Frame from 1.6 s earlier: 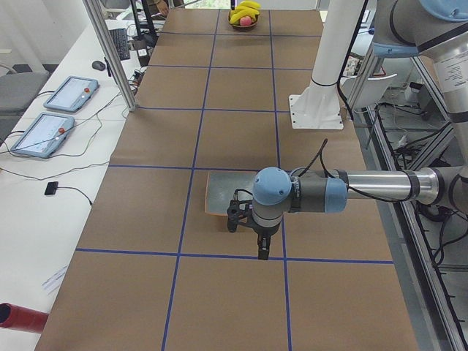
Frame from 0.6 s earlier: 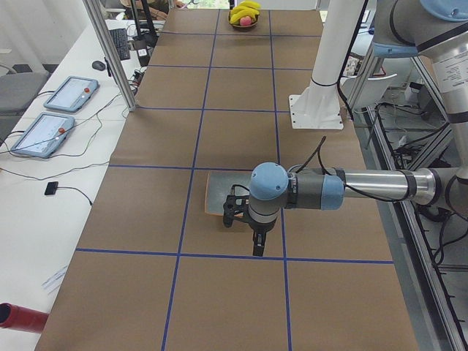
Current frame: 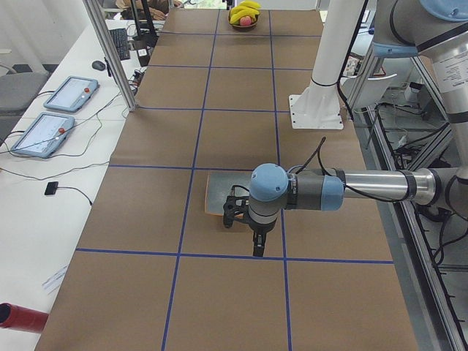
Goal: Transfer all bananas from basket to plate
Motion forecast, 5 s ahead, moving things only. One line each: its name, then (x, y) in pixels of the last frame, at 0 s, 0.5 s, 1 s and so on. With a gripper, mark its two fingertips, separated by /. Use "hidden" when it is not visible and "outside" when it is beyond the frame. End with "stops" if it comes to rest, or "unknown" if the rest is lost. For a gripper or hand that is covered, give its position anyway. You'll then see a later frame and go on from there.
yellow banana: (242, 15) (242, 15) (242, 15) (242, 15) (242, 15) (241, 12) (240, 8) (239, 3) (234, 4) (224, 14) (214, 23)
robot's left gripper: (257, 251)/(260, 225) (257, 251)/(260, 225) (257, 252)/(260, 225) (257, 252)/(260, 225) (258, 252)/(260, 225) (258, 252)/(261, 226) (258, 252)/(260, 225) (258, 252)/(260, 225) (251, 248)/(255, 221) (216, 224)/(225, 200) (195, 205)/(208, 183)
robot's right gripper: (229, 12)/(225, 5) (235, 17)/(230, 12) (239, 21)/(234, 16) (241, 20)/(237, 17) (241, 20)/(237, 15) (242, 20)/(239, 16) (241, 19)/(239, 17) (238, 14)/(236, 11) (234, 2)/outside (219, 3)/(219, 1) (209, 21)/(210, 19)

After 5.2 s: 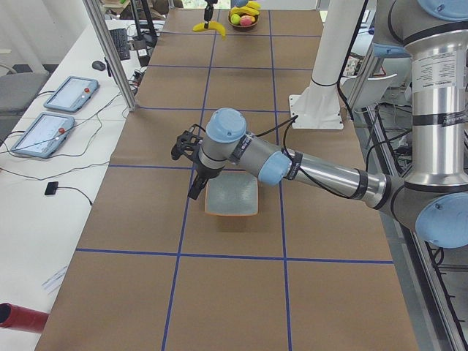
yellow banana: (210, 27) (215, 41) (220, 54) (224, 61) (228, 67) (232, 70) (235, 71) (236, 70) (237, 70) (234, 82) (227, 107)
robot's left gripper: (193, 195)/(206, 173) (197, 150)/(209, 131) (214, 111)/(225, 93) (230, 90)/(241, 73) (239, 83)/(251, 66) (245, 82)/(256, 65) (245, 81)/(257, 65) (249, 79)/(256, 69) (251, 77)/(257, 69) (251, 86)/(256, 78) (242, 114)/(247, 106)
robot's right gripper: (206, 29)/(208, 28) (208, 43)/(211, 43) (215, 55)/(217, 55) (221, 63)/(222, 63) (225, 66)/(226, 66) (229, 69)/(230, 70) (232, 71)/(233, 72) (233, 69)/(234, 70) (234, 67)/(234, 68) (228, 61)/(229, 62) (217, 56)/(218, 54)

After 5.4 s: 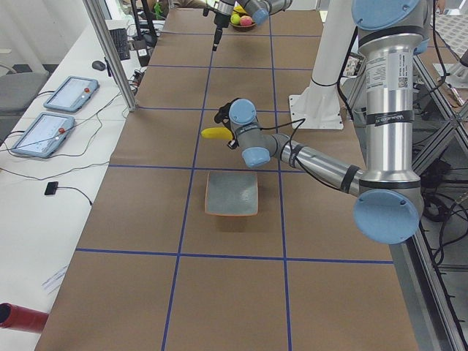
yellow banana: (220, 135) (222, 164) (225, 180) (229, 186) (233, 192) stops
robot's left gripper: (238, 146)/(244, 139) (236, 180)/(243, 173) (233, 198)/(239, 192) (232, 206)/(240, 199) (229, 203)/(242, 192) (227, 192)/(243, 180) (227, 191)/(242, 178) stops
robot's right gripper: (214, 51)/(215, 46) (216, 38)/(214, 31) (222, 26)/(218, 18) (228, 19)/(223, 12) (233, 15)/(229, 8) (240, 10)/(235, 4) (241, 8)/(238, 3) (237, 11)/(236, 5) (239, 12)/(238, 7) stops

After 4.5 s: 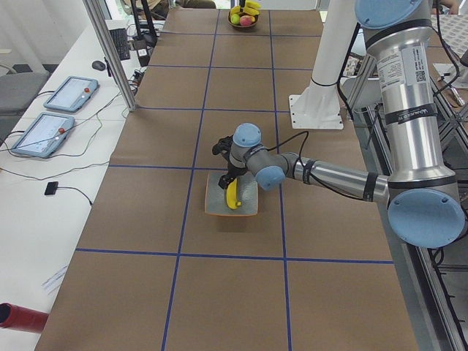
yellow banana: (244, 10) (241, 6) (235, 5) (226, 7) (216, 10) (213, 26) (211, 44) (217, 53) (226, 58) (228, 59) (228, 65)
robot's left gripper: (225, 188)/(241, 175) (226, 188)/(241, 175) (225, 187)/(241, 175) (222, 180)/(237, 167) (213, 149)/(224, 133) (219, 101)/(226, 83) (230, 77)/(237, 58) (237, 72)/(244, 53) (239, 70)/(247, 52) (241, 69)/(248, 51) (243, 65)/(246, 58)
robot's right gripper: (242, 13)/(241, 9) (240, 12)/(239, 9) (232, 6)/(231, 4) (222, 6)/(222, 4) (214, 10)/(214, 10) (206, 23)/(207, 23) (207, 45)/(209, 46) (219, 55)/(221, 58) (228, 57)/(229, 60) stops

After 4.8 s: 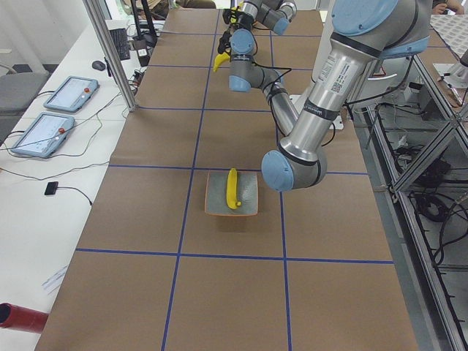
yellow banana: (228, 59) (227, 74) (226, 90) (225, 108) (226, 135) (227, 161) (232, 176) (235, 183) (237, 189) stops
robot's left gripper: (243, 65)/(247, 56) (243, 66)/(247, 59) (246, 83)/(249, 76) (242, 120)/(247, 113) (240, 150)/(247, 146) (233, 179)/(241, 177) (237, 192)/(245, 190) (235, 193)/(250, 191) (225, 182)/(245, 177) (224, 164)/(241, 151) (223, 158)/(239, 144)
robot's right gripper: (230, 56)/(231, 59) (229, 49)/(230, 56) (219, 49)/(222, 53) (215, 51)/(217, 49) (214, 42)/(215, 38) (215, 34)/(215, 30) (214, 33)/(214, 28) (213, 32)/(213, 27) (214, 30)/(214, 25) (221, 19)/(218, 13) (233, 6)/outside

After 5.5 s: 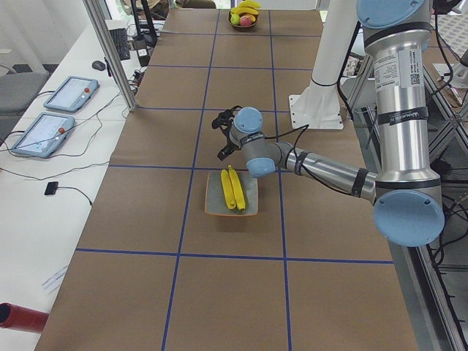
yellow banana: (249, 5) (249, 5) (249, 4) hidden hidden hidden hidden (208, 18) (218, 46) (226, 60) (231, 61)
robot's left gripper: (224, 157)/(240, 143) (227, 154)/(243, 141) (229, 153)/(245, 140) (229, 154)/(245, 141) (229, 153)/(245, 139) (229, 132)/(241, 114) (226, 106)/(234, 86) (220, 85)/(225, 65) (217, 71)/(219, 50) (219, 69)/(221, 48) (227, 71)/(229, 51)
robot's right gripper: (245, 2)/outside (251, 6)/(250, 1) (251, 8)/(252, 4) (247, 5)/(248, 2) outside outside (217, 2)/(218, 1) (211, 16)/(211, 16) (219, 47)/(218, 48) (236, 60)/(235, 61) (243, 62)/(241, 64)

